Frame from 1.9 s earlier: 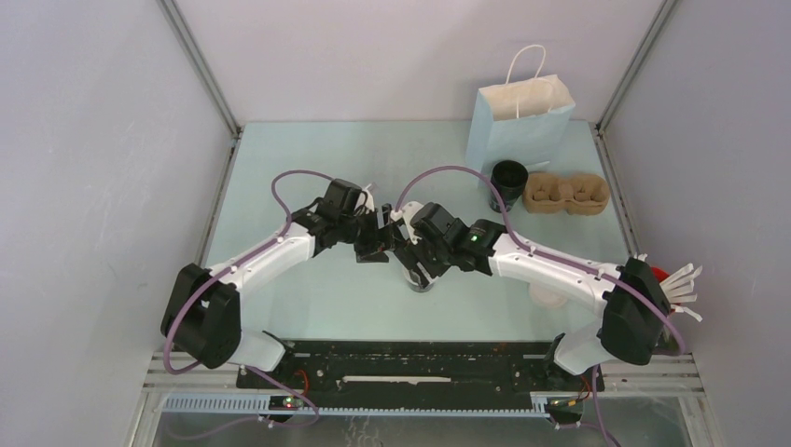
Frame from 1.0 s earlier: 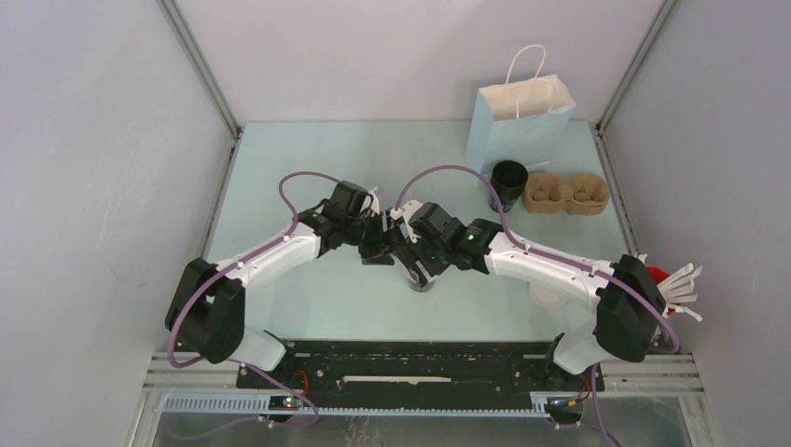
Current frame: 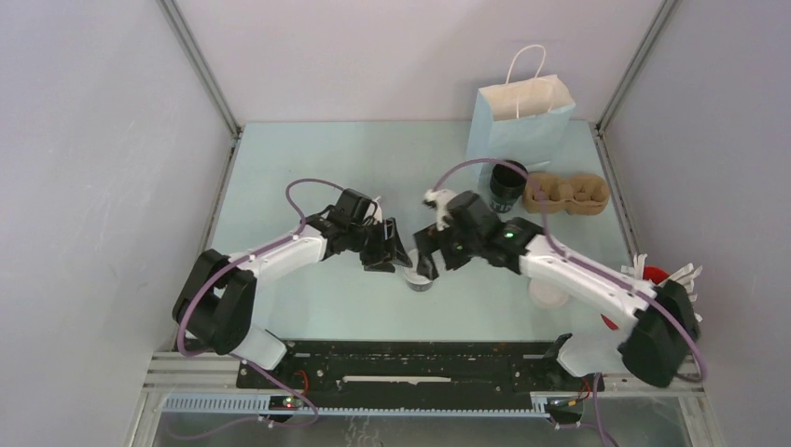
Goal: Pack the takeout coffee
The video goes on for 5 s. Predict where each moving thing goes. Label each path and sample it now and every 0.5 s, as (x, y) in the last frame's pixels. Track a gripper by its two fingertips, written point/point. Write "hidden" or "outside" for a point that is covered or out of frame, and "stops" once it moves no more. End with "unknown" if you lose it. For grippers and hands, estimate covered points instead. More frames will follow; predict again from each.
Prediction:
robot's left gripper: (396, 270)/(411, 265) (397, 270)/(412, 265) (399, 270)/(413, 265) (399, 271)/(413, 267) (399, 272)/(413, 267) (400, 270)/(414, 266) (400, 270)/(414, 266) (398, 269)/(414, 265) (391, 239)/(427, 241) (404, 256)/(437, 268) (410, 258)/(443, 271)
robot's right gripper: (420, 269)/(447, 254) (429, 265)/(442, 272) (428, 261)/(441, 269) (425, 277)/(436, 285) (419, 283)/(432, 291) (429, 248)/(441, 260) (432, 247)/(443, 259) (434, 259)/(446, 271) (462, 248)/(484, 258) (483, 265)/(508, 273) (483, 267)/(509, 275)

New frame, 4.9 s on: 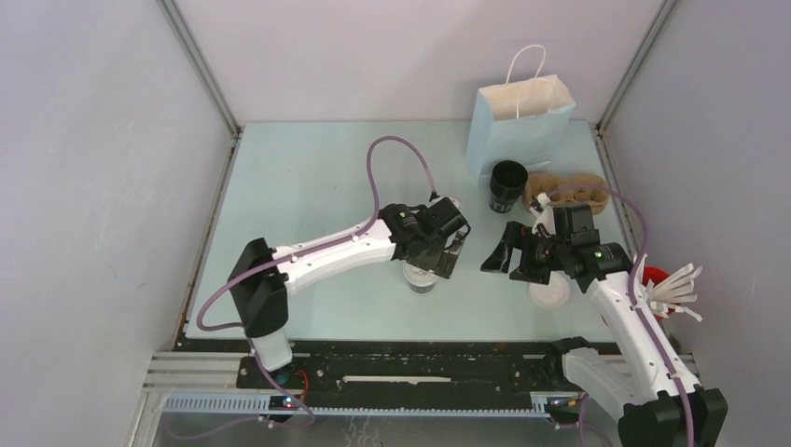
black coffee cup: (421, 274) (415, 273) (426, 274) (422, 272) (421, 273) (421, 273) (411, 270) (349, 251) (287, 232) stops
white cup lid: (421, 267) (412, 264) (426, 275) (422, 263) (420, 267) (420, 267) (410, 264) (347, 244) (284, 225) stops
robot's left gripper: (410, 257)/(443, 270) (409, 259)/(442, 274) (415, 253)/(448, 268) (413, 254)/(447, 270) (405, 256)/(438, 271) (407, 257)/(436, 270) (408, 257)/(436, 270) (341, 234)/(370, 239) (265, 226)/(293, 218) (265, 230)/(300, 221) (279, 222)/(317, 215)
robot's right gripper: (483, 267)/(509, 275) (484, 267)/(509, 275) (483, 267)/(509, 275) (483, 267)/(509, 275) (483, 267)/(509, 275) (483, 267)/(509, 275) (483, 267)/(509, 275) (483, 267)/(509, 275) (483, 265)/(508, 273) (505, 207)/(536, 217) (523, 168)/(547, 174)

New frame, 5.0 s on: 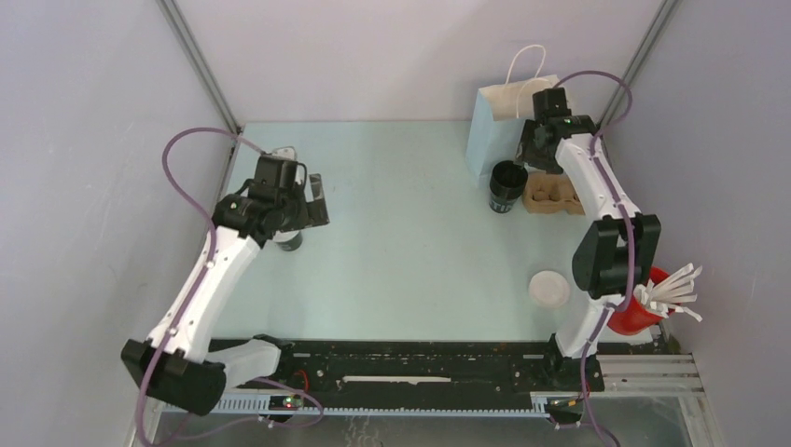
black coffee cup: (508, 183) (507, 184) (507, 184) (507, 184) (506, 182) (512, 180) (515, 167) (458, 196) (431, 271) (425, 275) (423, 277)
robot's left gripper: (284, 222)/(322, 216) (307, 228)/(345, 227) (307, 229)/(344, 229) (308, 230)/(346, 231) (308, 230)/(346, 231) (310, 230)/(348, 231) (312, 224)/(350, 224) (322, 242)/(357, 235) (334, 264)/(364, 254) (332, 270)/(362, 264) (332, 272)/(361, 270)
robot's right gripper: (523, 166)/(546, 171) (517, 174)/(527, 174) (522, 179)/(534, 177) (527, 178)/(530, 178) (529, 174)/(529, 174) (534, 173)/(534, 173) (538, 164)/(538, 164) (486, 183)/(486, 183) (442, 263)/(442, 263) (435, 267)/(454, 262) (528, 270)/(548, 279)

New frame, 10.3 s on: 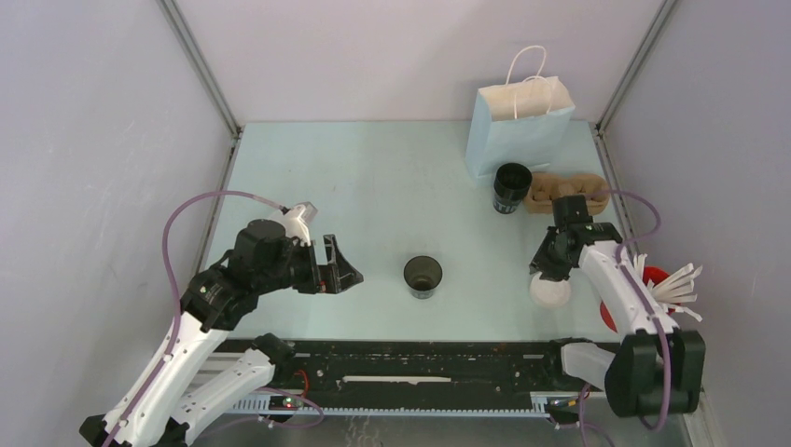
white cup lid: (550, 289) (550, 289) (548, 288) (544, 286) (543, 286) (544, 286) (543, 286) (543, 283) (499, 249) (424, 217) (387, 211)
robot's left gripper: (333, 276)/(362, 277) (332, 276)/(361, 277) (332, 276)/(361, 277) (333, 277)/(362, 278) (333, 277)/(362, 278) (333, 277)/(362, 278) (334, 277)/(363, 278) (335, 277)/(364, 278) (344, 272)/(371, 272) (374, 218)/(387, 205) (370, 218)/(382, 202)
robot's right gripper: (533, 272)/(541, 276) (526, 275)/(541, 284) (520, 274)/(533, 282) (523, 276)/(528, 279) (529, 276)/(529, 276) (531, 274)/(531, 274) (535, 274)/(535, 274) (539, 269)/(539, 269) (513, 242)/(513, 242) (414, 211)/(414, 211) (396, 207)/(396, 207)

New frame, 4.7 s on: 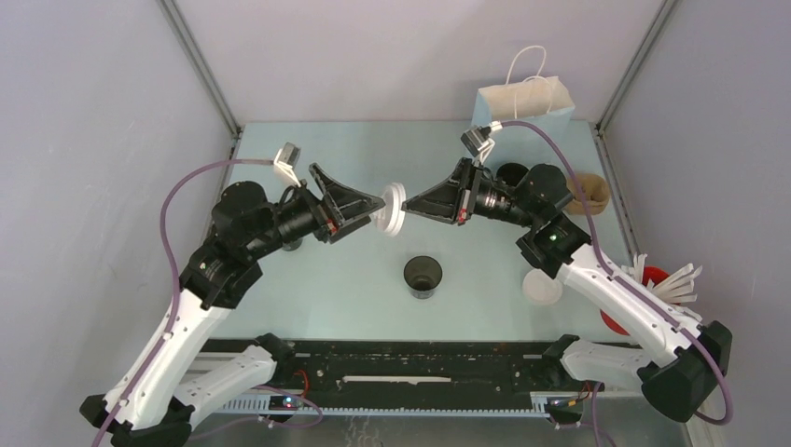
white cup lid: (392, 210) (383, 212) (381, 216) (383, 219) (511, 305) (639, 354) (682, 356) (676, 353) hidden hidden hidden
robot's left gripper: (370, 217)/(383, 202) (371, 219)/(383, 202) (371, 220)/(383, 204) (371, 221)/(383, 207) (372, 225)/(383, 212) (363, 239)/(382, 225) (361, 244)/(385, 233) (355, 246)/(380, 238) (354, 248)/(379, 240) stops
robot's right gripper: (402, 206)/(402, 206) (393, 209)/(393, 209) (390, 212)/(390, 212) (388, 214)/(388, 214) (390, 219)/(390, 219) (479, 236)/(485, 239) (518, 258)/(545, 275) (528, 264)/(555, 280) (525, 270)/(546, 280) (519, 270)/(533, 277) (520, 266)/(538, 275)

